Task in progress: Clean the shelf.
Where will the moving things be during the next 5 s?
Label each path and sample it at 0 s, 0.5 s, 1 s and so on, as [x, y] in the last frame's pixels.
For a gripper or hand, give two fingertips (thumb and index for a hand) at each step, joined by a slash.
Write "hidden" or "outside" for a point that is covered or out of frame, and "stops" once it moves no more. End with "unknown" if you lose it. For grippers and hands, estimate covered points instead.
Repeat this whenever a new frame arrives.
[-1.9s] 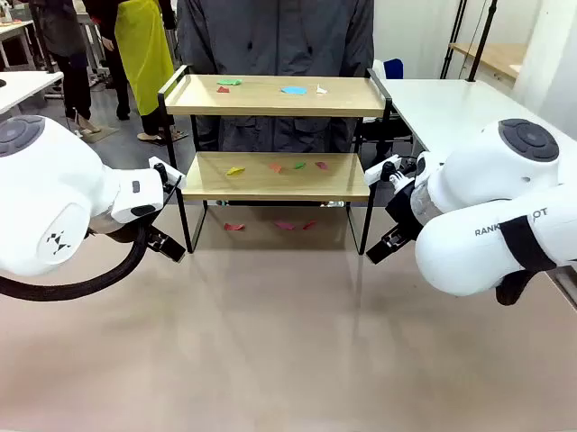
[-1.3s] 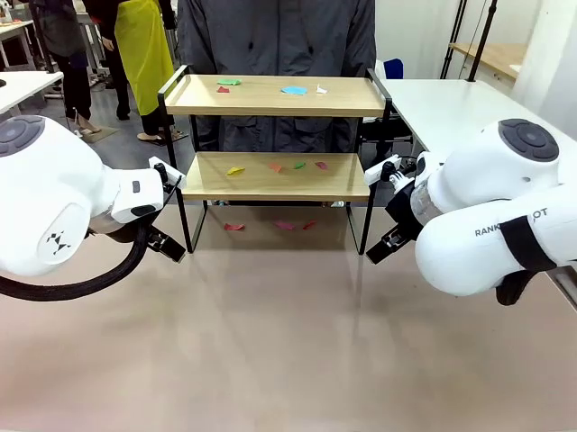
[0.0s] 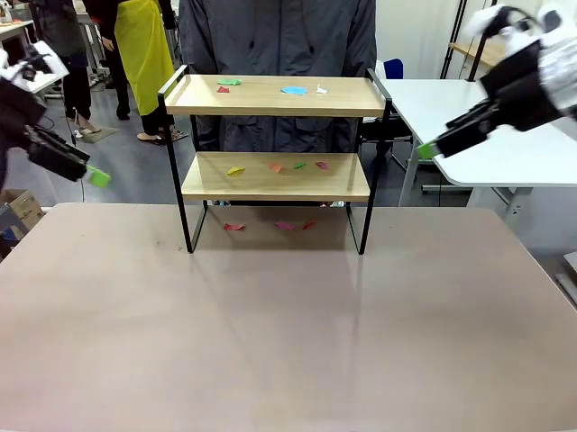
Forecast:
robot's left gripper: [111, 183]/[96, 161] [84, 192]/[85, 168] [86, 196]/[87, 172] [94, 177]/[96, 160] [89, 181]/[97, 162] [87, 177]/[95, 158] [78, 169]/[88, 149] [73, 165]/[83, 144] stops
robot's right gripper: [451, 132]/[424, 153] [495, 154]/[484, 177] [494, 153]/[482, 175] [513, 149]/[506, 163] [479, 171]/[481, 188] [491, 159]/[493, 177] [497, 154]/[500, 172] stops

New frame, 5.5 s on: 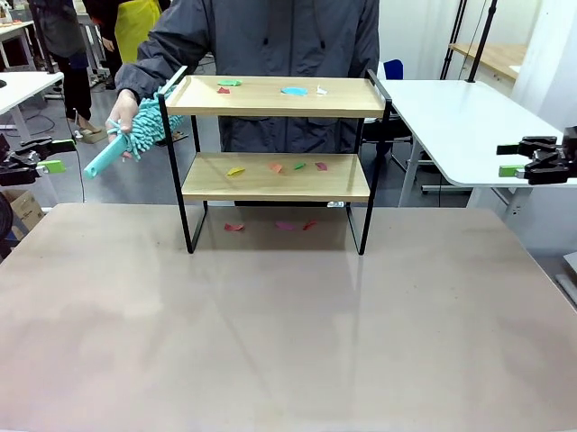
robot's left gripper: [73, 166]/[83, 145] [73, 166]/[83, 145] [73, 166]/[83, 145] [73, 166]/[83, 145] [63, 132]/[68, 117] [70, 103]/[58, 93] [91, 127]/[63, 115] [95, 122]/[68, 113] [134, 111]/[96, 105] [132, 137]/[91, 128] [138, 160]/[104, 153]

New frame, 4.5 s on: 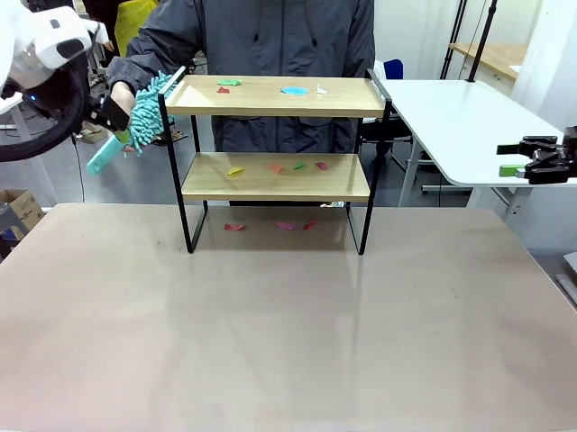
turquoise microfiber duster: [138, 118] [137, 119] [136, 120] [134, 121] [132, 121] [132, 122] [132, 123] [83, 126] [40, 149] [55, 192] [84, 240]
hand on the left: [126, 124]/[133, 150] [124, 125]/[132, 151] [124, 126]/[131, 152] [122, 126]/[129, 152] [114, 113]/[105, 128] outside outside outside outside outside outside
robot's left gripper: [132, 137]/[91, 128] [138, 160]/[104, 153] [127, 163]/[105, 159] [118, 162]/[112, 161] [115, 159]/[109, 159] [116, 161]/[110, 160] [115, 161]/[110, 160] [42, 147]/[37, 144] outside outside outside

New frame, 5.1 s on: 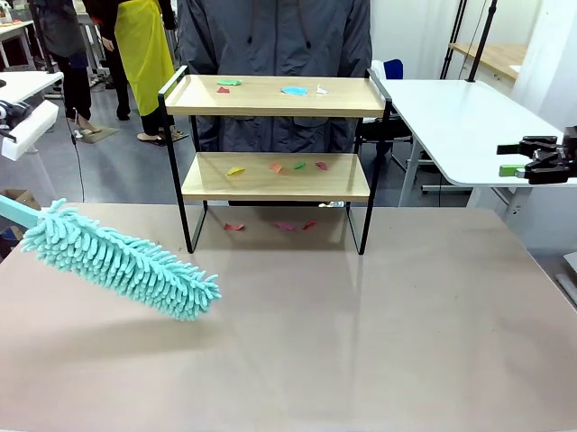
turquoise microfiber duster: [90, 249] [89, 247] [88, 247] [88, 247] [88, 247] [94, 238] [134, 186] [221, 99] [280, 77] [307, 66] [357, 40]
hand on the right: outside [319, 153]/[323, 162] [282, 59]/[273, 57] [275, 75]/[264, 80] [275, 75]/[264, 80] [275, 75]/[264, 80] [276, 68]/[266, 72] [289, 65]/[283, 64] [316, 154]/[320, 164] outside outside
robot's left gripper: outside outside outside outside outside outside outside/[2, 154] [91, 93]/[91, 85] [200, 97]/[195, 91] [230, 92]/[223, 87] [343, 68]/[333, 67]

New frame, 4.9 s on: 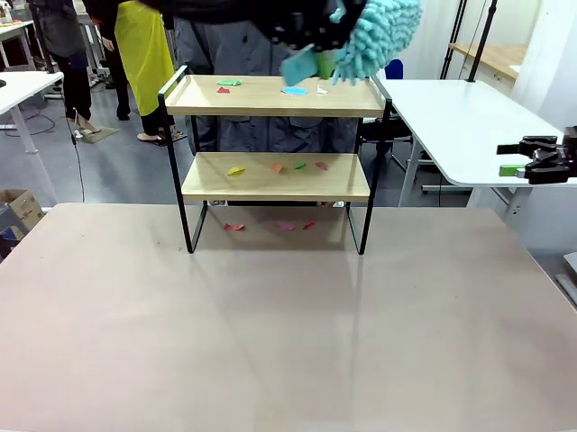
turquoise microfiber duster: [359, 38] [349, 50] [362, 63] [363, 81] [358, 85] [299, 85] [194, 79] [173, 69] [174, 61] [186, 39] [191, 44]
light green paper scrap: [229, 82] [229, 82] [229, 82] [229, 82] [229, 82] [229, 82] hidden [174, 206] [183, 222] stops
red paper scrap: [223, 90] [223, 90] [223, 90] [223, 90] [223, 90] [223, 90] hidden [168, 245] stops
blue paper scrap: [294, 90] [294, 90] [294, 90] [294, 90] [294, 90] [270, 90] hidden hidden [168, 96] stops
white paper scrap: [321, 89] [321, 89] [321, 89] [321, 89] [321, 89] hidden hidden hidden [196, 80] hidden hidden
robot's left gripper: [326, 72]/[317, 71] [353, 74]/[343, 74] [384, 88]/[375, 88] [379, 109]/[370, 110] [374, 113]/[365, 113] [304, 117]/[296, 117] [194, 114]/[186, 113] [166, 87]/[157, 84] [168, 90]/[160, 87] [190, 59]/[182, 57] [117, 66]/[111, 64]

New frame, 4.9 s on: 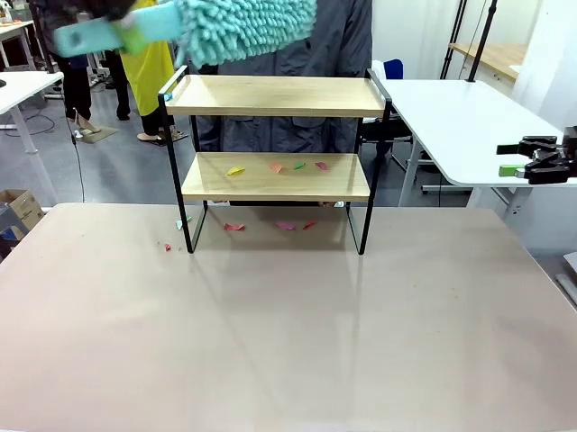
turquoise microfiber duster: [197, 23] [167, 131] [158, 245] [154, 253] [151, 260] [151, 260] [151, 260] [151, 260] [151, 260] [191, 267] [232, 282]
robot's left gripper: [142, 52]/[135, 50] [70, 139]/[70, 135] [71, 210]/[75, 205] [73, 226]/[76, 222] [73, 225]/[76, 220] [73, 225]/[76, 220] [73, 225]/[76, 220] [73, 225]/[76, 220] [73, 225]/[76, 220] [100, 239]/[101, 234] [164, 302]/[162, 298]

